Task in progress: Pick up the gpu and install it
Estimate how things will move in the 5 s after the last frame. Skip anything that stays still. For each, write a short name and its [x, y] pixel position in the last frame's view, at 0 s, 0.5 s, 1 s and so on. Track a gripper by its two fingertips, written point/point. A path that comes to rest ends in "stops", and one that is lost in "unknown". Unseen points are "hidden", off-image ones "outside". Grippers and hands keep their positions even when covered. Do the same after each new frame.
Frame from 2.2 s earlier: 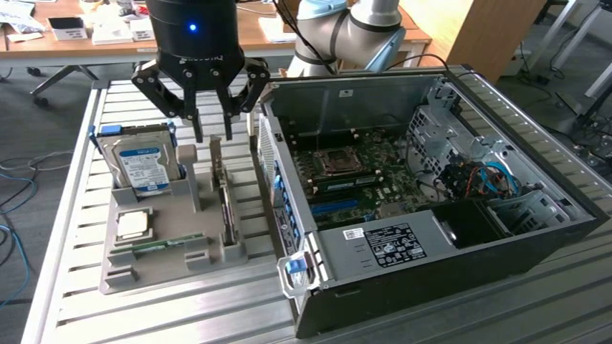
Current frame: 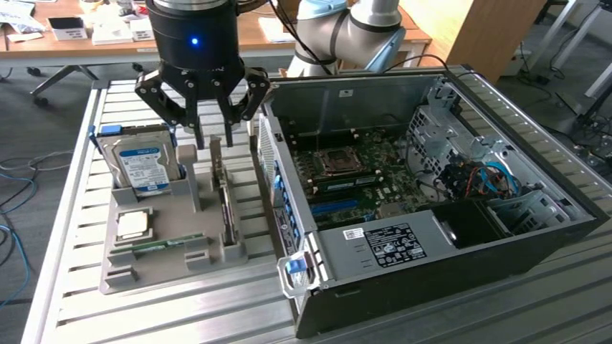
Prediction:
gripper: [228, 144]/[203, 146] [229, 147]/[203, 149] [228, 149]/[203, 151] [227, 150]/[201, 153] [226, 152]/[201, 155] [226, 152]/[201, 155] [226, 152]/[201, 155] [226, 155]/[201, 157] stops

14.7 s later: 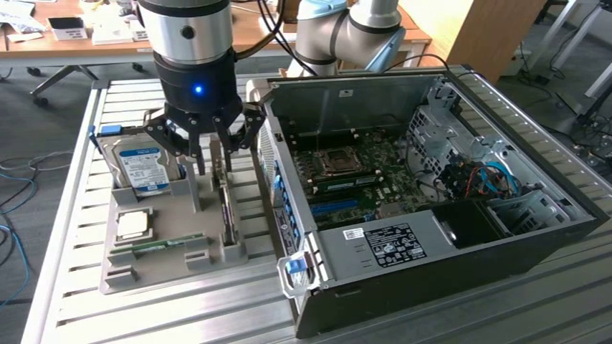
gripper: [228, 169]/[204, 172] [228, 170]/[204, 173] [228, 171]/[204, 173] [228, 171]/[204, 173] [228, 172]/[204, 175] [228, 173]/[205, 176] [229, 176]/[205, 179] [229, 178]/[206, 181] stops

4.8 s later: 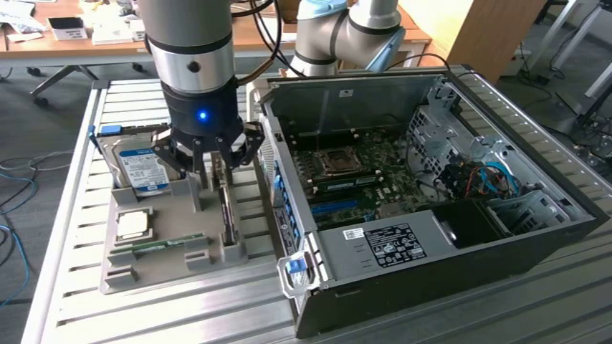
gripper: [230, 183]/[207, 186] [230, 183]/[207, 186] [231, 184]/[208, 187] [232, 187]/[210, 190] [233, 189]/[212, 192] [234, 191]/[212, 194] [234, 193]/[213, 196] [236, 194]/[215, 197] stops

